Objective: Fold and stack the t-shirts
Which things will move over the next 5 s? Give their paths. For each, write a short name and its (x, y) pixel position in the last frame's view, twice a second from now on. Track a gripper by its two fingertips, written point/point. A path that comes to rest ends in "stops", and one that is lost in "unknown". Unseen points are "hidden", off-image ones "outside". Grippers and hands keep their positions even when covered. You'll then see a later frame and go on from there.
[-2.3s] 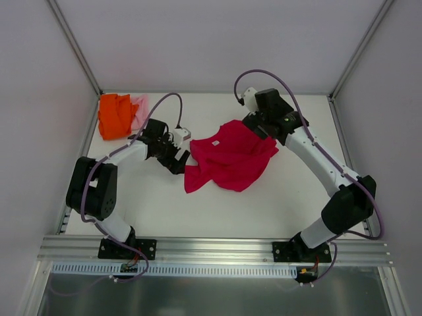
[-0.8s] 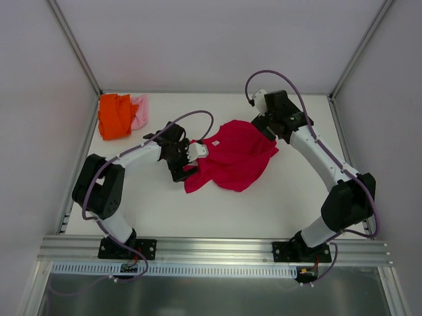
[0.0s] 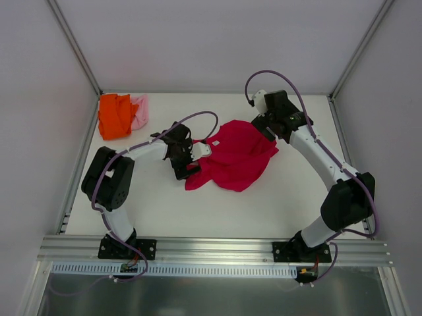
robot's left gripper: (182, 159)/(187, 178) (184, 156)/(190, 176) (183, 151)/(189, 172) (183, 154)/(188, 174) (184, 158)/(189, 175) (183, 163)/(183, 164) (173, 145)/(173, 145) (160, 156)/(161, 156) (157, 166)/(158, 167) (160, 168)/(161, 169) (161, 164)/(161, 165)
robot's right gripper: (274, 131)/(291, 115) (274, 132)/(292, 115) (274, 132)/(291, 116) (274, 132)/(292, 116) (274, 132)/(292, 116) (275, 134)/(292, 117) (264, 122)/(280, 106) (254, 130)/(268, 116) (249, 147)/(261, 133) (264, 149)/(277, 133) (276, 148)/(292, 131)

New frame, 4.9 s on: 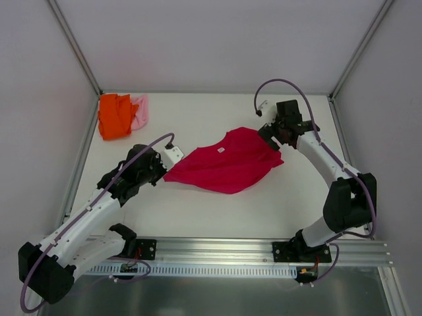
crimson t-shirt: (228, 162) (228, 161) (228, 161) (228, 161) (228, 161) (230, 159) (237, 147) (242, 132) (240, 141) (238, 149) (235, 163)
robot's left gripper: (162, 167)/(162, 168) (161, 160)/(161, 160) (162, 158)/(162, 159) (165, 155)/(165, 156) (163, 153)/(163, 154) (163, 152)/(163, 153) (158, 147)/(159, 147) (146, 130)/(147, 130) (145, 131)/(145, 131) (139, 132)/(140, 133) (139, 137)/(140, 137)
robot's right gripper: (275, 143)/(291, 127) (289, 171)/(304, 154) (276, 179)/(287, 166) (272, 169)/(284, 156) (275, 168)/(284, 159) (281, 164)/(281, 164) (302, 128)/(302, 128) (327, 104)/(327, 104) (317, 118)/(318, 118) (317, 124)/(317, 124) (293, 149)/(307, 137)

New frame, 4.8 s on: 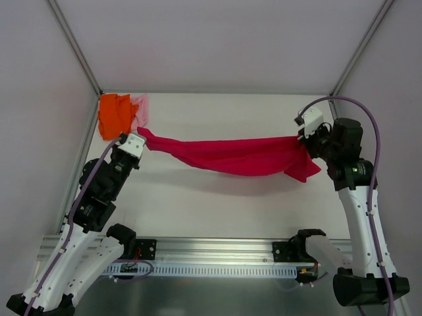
crimson t-shirt: (237, 155) (229, 177) (229, 180) (229, 180) (229, 180) (229, 179) (229, 178) (227, 164) (242, 141) (251, 127) (256, 115)
robot's left gripper: (139, 135)/(139, 135) (142, 138)/(143, 138) (151, 137)/(152, 138) (160, 139)/(161, 139) (158, 136)/(159, 137) (157, 136)/(158, 136) (157, 136)/(158, 136) (157, 136)/(158, 137) (158, 121)/(159, 121) (151, 105)/(152, 106) (128, 95)/(129, 96)
robot's right gripper: (304, 138)/(306, 137) (289, 157)/(306, 139) (287, 194)/(294, 177) (286, 224)/(290, 207) (274, 224)/(277, 209) (262, 206)/(267, 191) (268, 200)/(268, 199) (283, 149)/(283, 149) (311, 96)/(311, 96) (324, 85)/(324, 85) (393, 74)/(393, 74)

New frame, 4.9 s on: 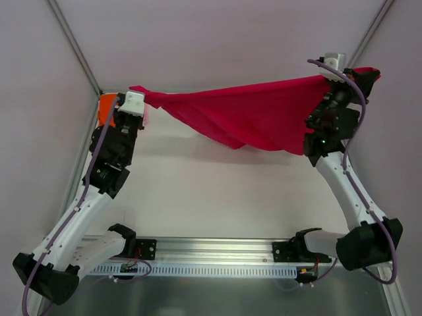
crimson t-shirt: (257, 111) (250, 134) (240, 141) (235, 138) (240, 130) (240, 125) (237, 122) (236, 111) (245, 122) (239, 145) (223, 168)
robot's left gripper: (133, 95)/(134, 95) (124, 100)/(125, 100) (125, 101)/(126, 101) (140, 99)/(141, 99) (150, 84)/(151, 85) (149, 71)/(150, 71) (158, 74)/(159, 74) (154, 66)/(155, 66) (135, 67)/(136, 67) (141, 120)/(142, 121) (152, 160)/(153, 161)
robot's right gripper: (378, 70)/(378, 70) (398, 90)/(398, 90) (372, 93)/(372, 93) (331, 98)/(331, 98) (330, 88)/(331, 88) (343, 78)/(343, 78) (319, 75)/(319, 75) (332, 64)/(332, 64) (364, 72)/(364, 72) (317, 123)/(317, 123) (297, 176)/(297, 176)

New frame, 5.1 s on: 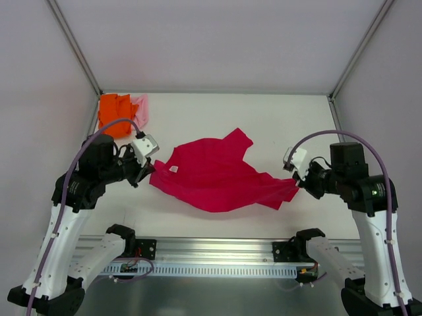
robot's left gripper: (155, 167)/(155, 168) (163, 179)/(163, 180) (163, 175)/(167, 182) (163, 147)/(174, 165) (178, 139)/(187, 148) (193, 144)/(193, 145) (194, 154)/(194, 154) (185, 136)/(186, 136) (172, 132)/(173, 132) (192, 138)/(192, 138) (197, 148)/(197, 148)
robot's right gripper: (298, 182)/(298, 182) (289, 186)/(289, 186) (286, 199)/(291, 182) (285, 163)/(298, 145) (272, 159)/(284, 144) (270, 161)/(281, 146) (270, 161)/(281, 146) (272, 161)/(283, 146) (273, 164)/(283, 148) (272, 164)/(283, 149) (271, 165)/(280, 150)

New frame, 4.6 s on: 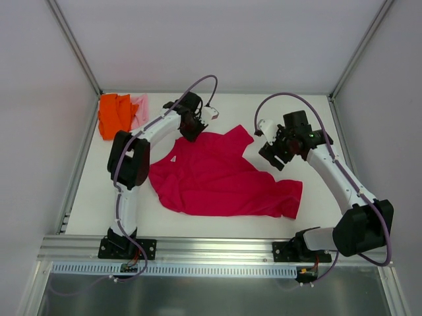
crimson t-shirt: (218, 178) (218, 178) (217, 177) (213, 168) (205, 159) stops
robot's left gripper: (194, 141)/(194, 142) (197, 147)/(197, 148) (194, 146)/(195, 146) (185, 135)/(185, 136) (168, 129)/(168, 130) (165, 129)/(165, 129) (165, 129)/(166, 130) (166, 130)/(166, 130) (166, 130)/(166, 130) (169, 131)/(169, 132) (168, 134)/(169, 134)
robot's right gripper: (272, 164)/(282, 149) (271, 165)/(280, 150) (273, 165)/(282, 149) (275, 166)/(285, 150) (273, 175)/(282, 160) (270, 168)/(270, 167) (273, 148)/(273, 148) (265, 169)/(265, 169) (282, 194)/(282, 194) (278, 170)/(278, 170) (271, 158)/(271, 158)

